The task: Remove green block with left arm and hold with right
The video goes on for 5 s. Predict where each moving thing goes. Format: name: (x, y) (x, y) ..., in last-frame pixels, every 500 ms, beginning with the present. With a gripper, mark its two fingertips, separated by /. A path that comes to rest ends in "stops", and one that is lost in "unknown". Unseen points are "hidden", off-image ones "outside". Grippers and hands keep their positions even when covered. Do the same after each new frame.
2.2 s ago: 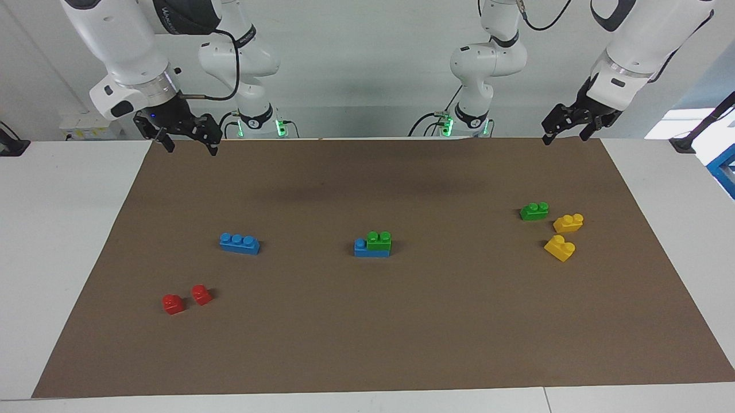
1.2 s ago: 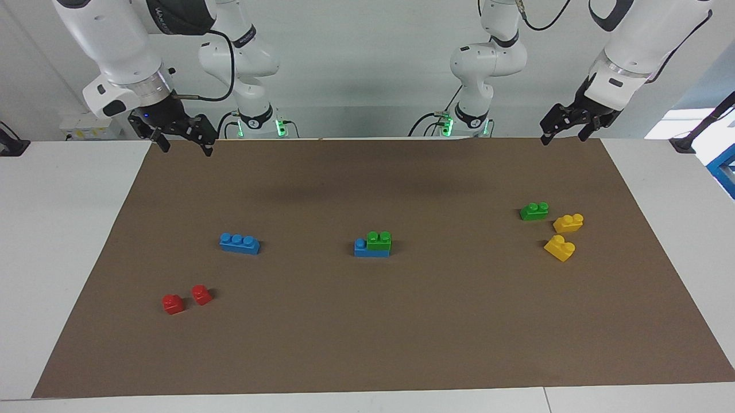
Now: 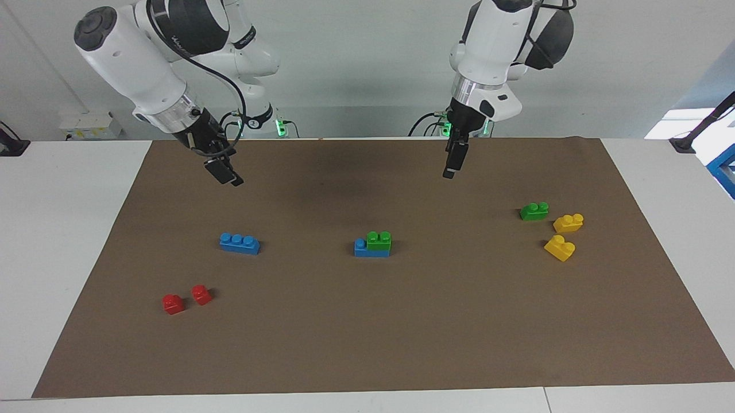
robot's left gripper: (448, 176)/(450, 153) (407, 199)/(407, 173) (394, 221)/(389, 195) (391, 244)/(386, 217) (390, 250)/(384, 223) (388, 254)/(381, 228) stops
robot's right gripper: (233, 155)/(239, 183) (263, 177)/(265, 208) (279, 192)/(280, 224) (306, 203)/(307, 235) (318, 211)/(318, 241) (321, 217)/(322, 247) (335, 224)/(336, 254) (344, 228)/(345, 257) (351, 234)/(351, 261) (354, 235)/(355, 263) (361, 236)/(361, 263)

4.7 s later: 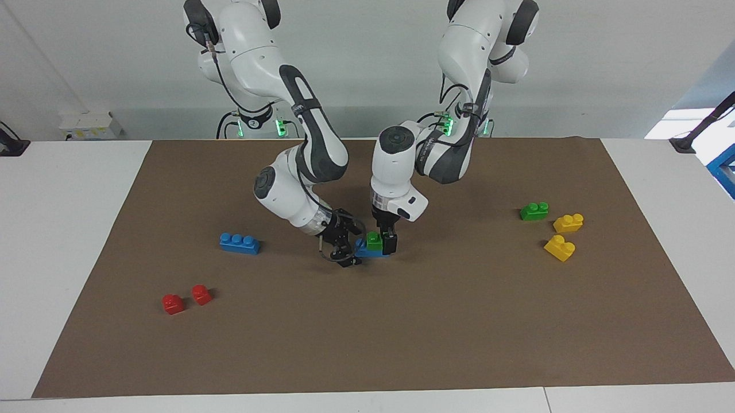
green block: (378, 241) (378, 241) (378, 241) (378, 241) (378, 241) (393, 229) (443, 212) (491, 216) (518, 220) (515, 234) (515, 237)
long blue block: (372, 249) (372, 249) (372, 249) (372, 249) (372, 250) (372, 250) (352, 246) (296, 253) (262, 271) (257, 281) (257, 284)
robot's left gripper: (386, 254)/(380, 228) (386, 254)/(380, 228) (387, 254)/(380, 228) (386, 254)/(380, 230) (384, 250)/(381, 240) (393, 242)/(390, 232) (450, 214)/(449, 203) (503, 228)/(506, 219) (520, 233)/(525, 226) (517, 245)/(523, 239) (516, 248)/(523, 242)
robot's right gripper: (359, 235)/(359, 262) (362, 237)/(362, 263) (363, 246)/(363, 258) (363, 247)/(363, 257) (363, 248)/(363, 258) (365, 247)/(365, 257) (355, 247)/(355, 257) (278, 250)/(278, 261) (252, 270)/(252, 281) (249, 279)/(249, 290) (249, 284)/(248, 295)

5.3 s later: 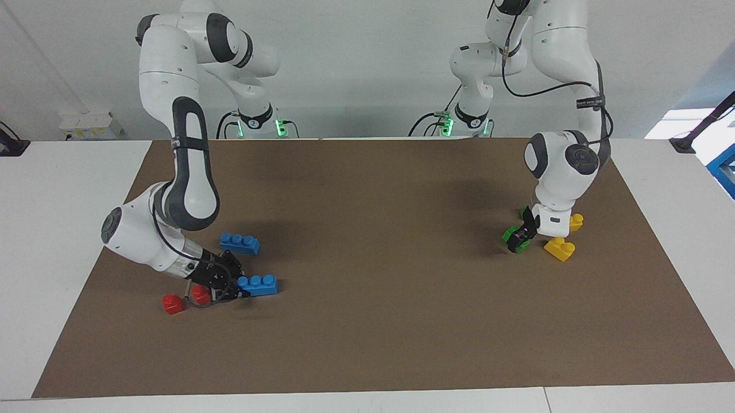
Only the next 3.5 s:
robot's left gripper: (513, 250)/(529, 238) (522, 242)/(543, 226) (539, 208)/(568, 197) (546, 162)/(581, 155) (548, 154)/(582, 147) stops
robot's right gripper: (249, 284)/(248, 295) (249, 283)/(248, 295) (245, 269)/(244, 298) (232, 247)/(232, 276) (203, 217)/(210, 241) (182, 178)/(206, 191) (174, 157)/(211, 160) (160, 141)/(202, 141)

